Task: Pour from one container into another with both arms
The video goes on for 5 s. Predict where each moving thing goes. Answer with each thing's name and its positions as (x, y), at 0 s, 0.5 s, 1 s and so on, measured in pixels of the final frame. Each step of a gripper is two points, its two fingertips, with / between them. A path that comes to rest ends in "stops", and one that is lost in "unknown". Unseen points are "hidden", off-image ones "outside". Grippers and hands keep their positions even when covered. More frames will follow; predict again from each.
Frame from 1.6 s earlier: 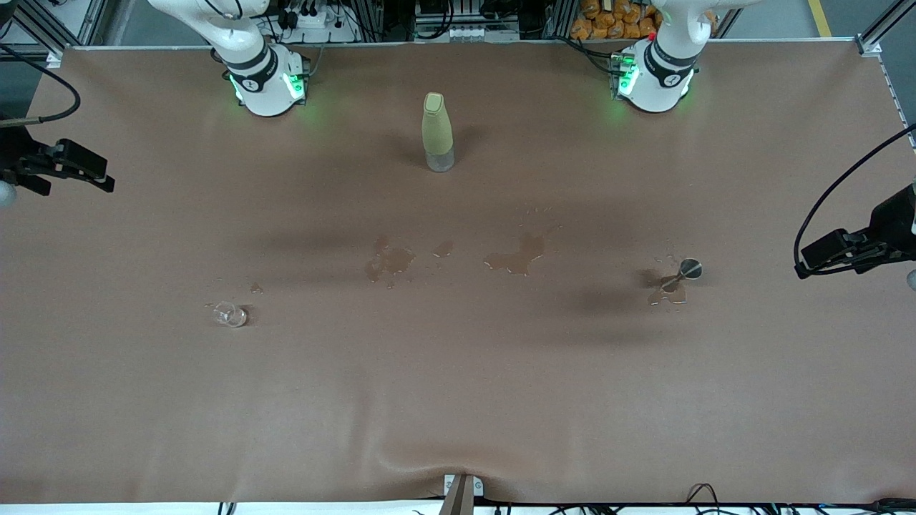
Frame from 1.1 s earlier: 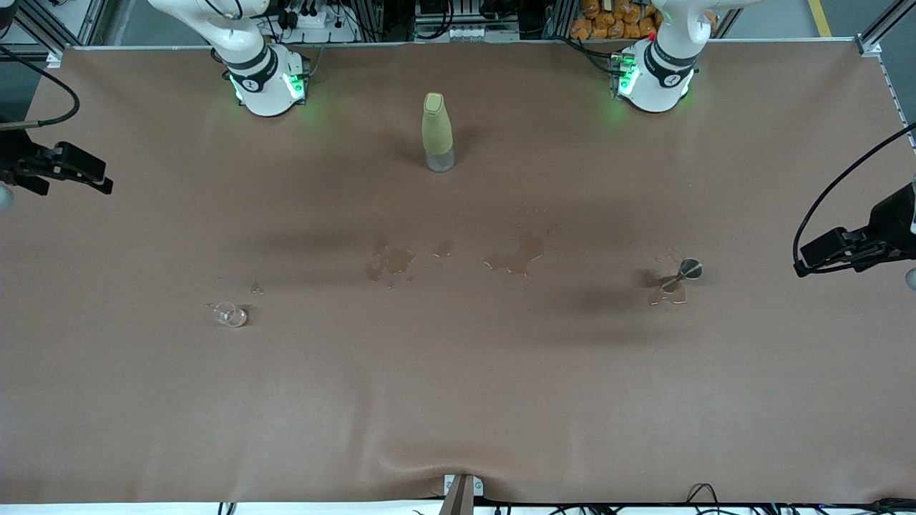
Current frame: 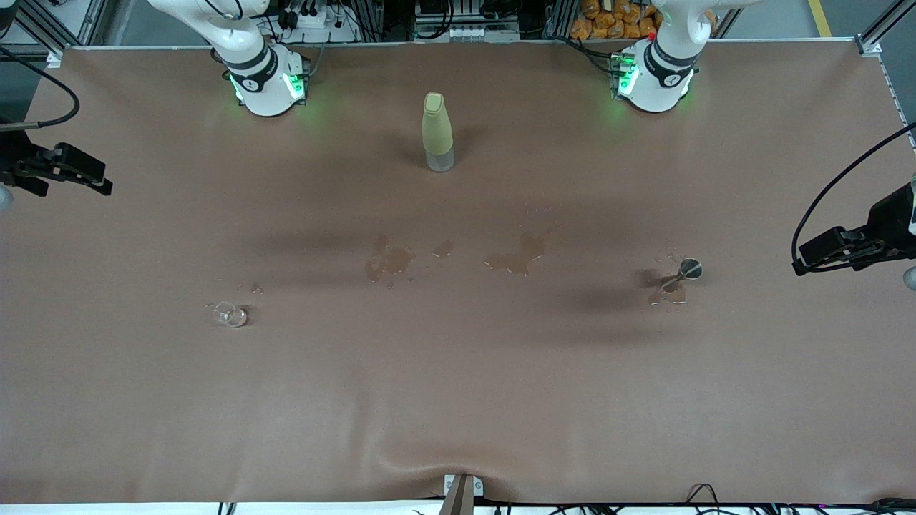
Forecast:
robot's right gripper: (49, 191)/(108, 190) (49, 191)/(108, 190) (49, 191)/(109, 190) (47, 190)/(107, 190) (46, 191)/(106, 191) (45, 190)/(104, 191) (38, 190)/(97, 190) (38, 190)/(97, 190) (38, 190)/(98, 190) (37, 190)/(97, 191) (30, 192)/(91, 188)

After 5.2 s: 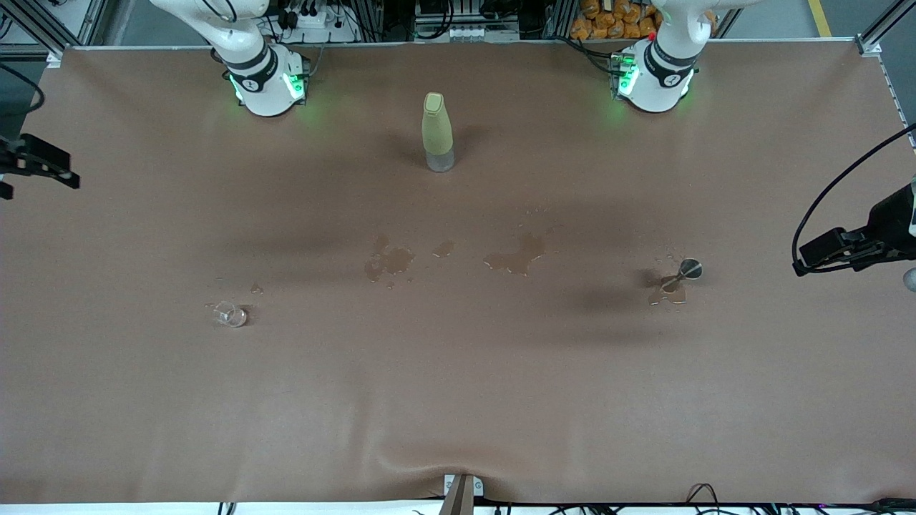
robot's left gripper: (798, 271)/(850, 266) (801, 265)/(855, 272) (790, 261)/(828, 294) (772, 253)/(789, 300) (742, 247)/(743, 291) (718, 249)/(715, 290) (693, 251)/(688, 290) (685, 253)/(680, 290) (681, 258)/(677, 290) (677, 265)/(675, 283) (676, 273)/(675, 281)
robot's right gripper: (15, 194)/(77, 184) outside/(19, 160) outside outside (61, 253)/(70, 208) (131, 268)/(136, 229) (175, 286)/(182, 250) (183, 297)/(196, 263) (195, 306)/(211, 272) (202, 311)/(220, 278) (200, 315)/(220, 283)

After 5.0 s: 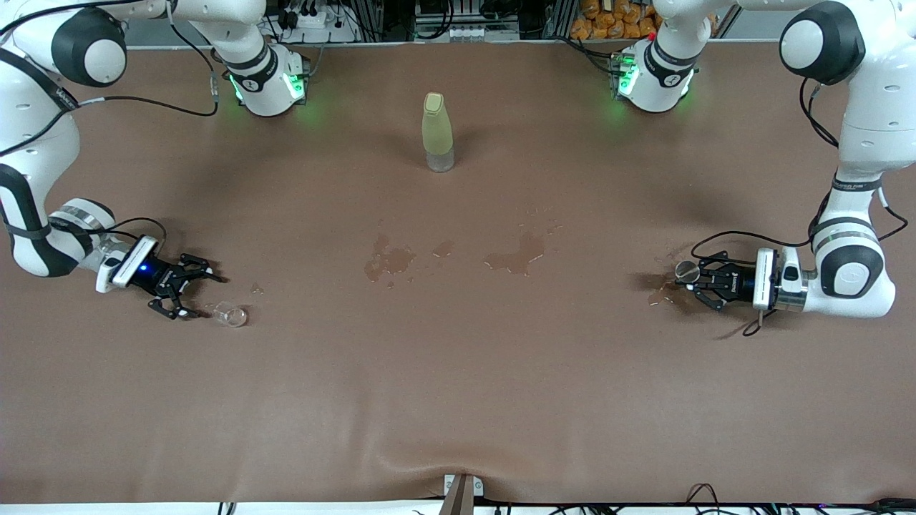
small clear glass cup: (230, 315) (230, 315) (230, 315) (230, 315) (233, 314) (232, 306) (235, 301) (237, 297) (220, 270) (243, 237) (292, 222)
metal jigger: (680, 279) (683, 284) (667, 292) (648, 299) (585, 303) (511, 289) (491, 288) (471, 286) (426, 275) (390, 262) (368, 252)
robot's left gripper: (677, 273)/(676, 281) (678, 282)/(677, 290) (666, 286)/(665, 296) (643, 295)/(643, 305) (579, 300)/(579, 310) (502, 286)/(501, 296) (480, 287)/(480, 298) (469, 287)/(469, 297) (424, 276)/(424, 286) (394, 264)/(393, 273) (370, 253)/(370, 262)
robot's right gripper: (200, 315)/(220, 283) (210, 322)/(230, 289) (224, 329)/(244, 295) (232, 332)/(252, 299) (243, 332)/(258, 306) (253, 323)/(257, 317) (256, 323)/(259, 318) (266, 311)/(269, 305) (247, 280)/(248, 272) (273, 239)/(274, 231) (327, 223)/(327, 216)

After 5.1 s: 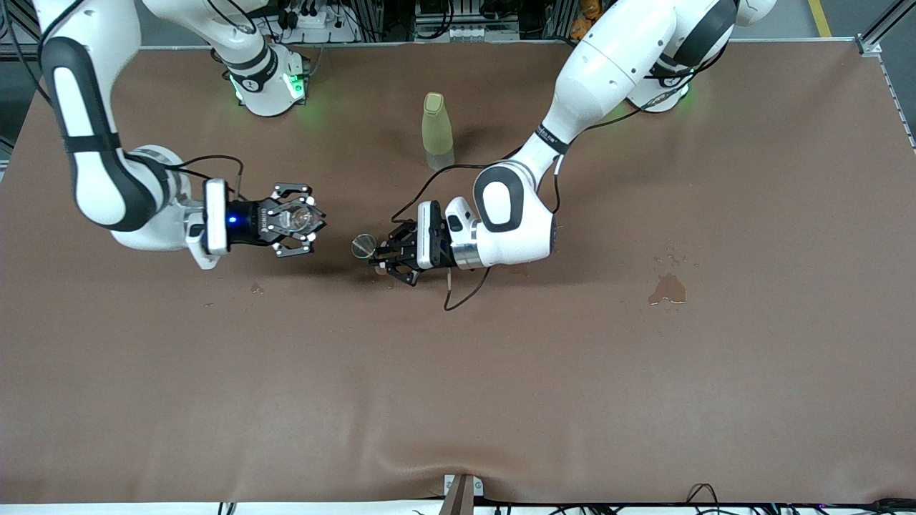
small clear glass cup: (301, 220) (319, 216) (338, 211) (356, 206) stops
robot's right gripper: (336, 221)/(335, 214) (365, 219)/(365, 211) (390, 209)/(390, 201) (389, 207)/(389, 200) (388, 201)/(388, 193) stops

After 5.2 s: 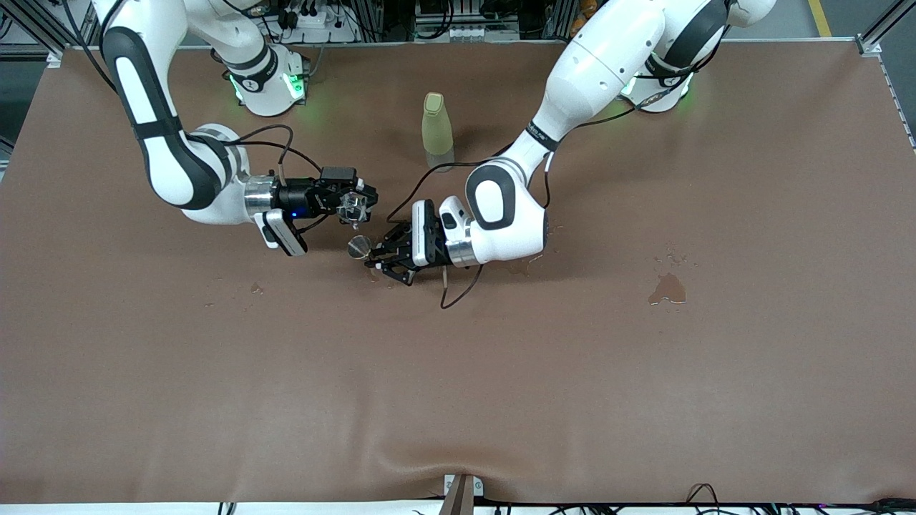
small clear glass cup: (353, 207) (355, 209) (355, 209) (353, 209) (346, 211) (338, 214) (337, 215) (313, 217) (261, 223) (203, 225) (192, 234)
metal jigger: (361, 250) (361, 250) (361, 250) (359, 249) (353, 243) (352, 242) (355, 247) (374, 267) (402, 272) (471, 271) (576, 274)
robot's left gripper: (365, 255)/(365, 264) (365, 255)/(365, 264) (365, 255)/(365, 264) (365, 255)/(364, 264) (358, 246)/(358, 255) (356, 244)/(356, 253) (360, 250)/(360, 259) (376, 271)/(377, 280) (405, 276)/(406, 286) (465, 276)/(467, 286) (576, 279)/(577, 289)
robot's right gripper: (387, 197)/(386, 192) (387, 197)/(385, 193) (387, 194)/(386, 191) (387, 190)/(385, 188) (380, 192)/(378, 191) (372, 199)/(370, 197) (372, 199)/(370, 196) (353, 205)/(351, 199) (300, 223)/(300, 215) (232, 233)/(233, 225) (223, 244)/(224, 237)

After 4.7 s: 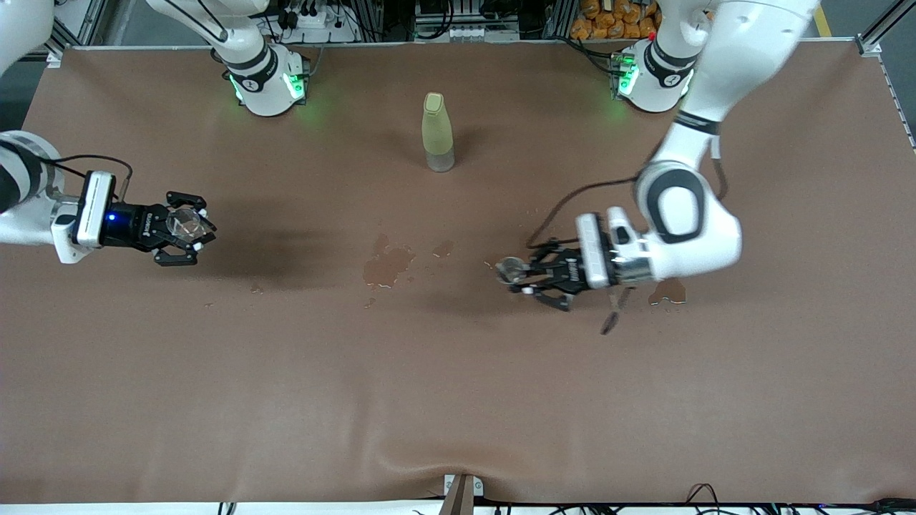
small clear glass cup: (186, 225) (196, 241) (212, 256) (223, 265) (233, 273) (243, 280) stops
metal jigger: (511, 273) (623, 275) (678, 272) (686, 270) stops
robot's left gripper: (509, 279)/(510, 289) (615, 276)/(616, 287) (671, 275)/(672, 285) (693, 267)/(695, 276) (689, 265)/(691, 273) (684, 263)/(686, 271) (686, 263)/(687, 270) (685, 261)/(688, 271) (688, 251)/(695, 282) (710, 257)/(718, 291) (768, 260)/(773, 294)
robot's right gripper: (224, 236)/(225, 229) (228, 252)/(229, 245) (242, 265)/(243, 259) (250, 276)/(251, 271) (262, 285)/(262, 279) (267, 287)/(267, 281) (267, 291)/(267, 277) (248, 306)/(251, 271) (219, 304)/(219, 267) (180, 301)/(183, 260) (123, 280)/(137, 238)

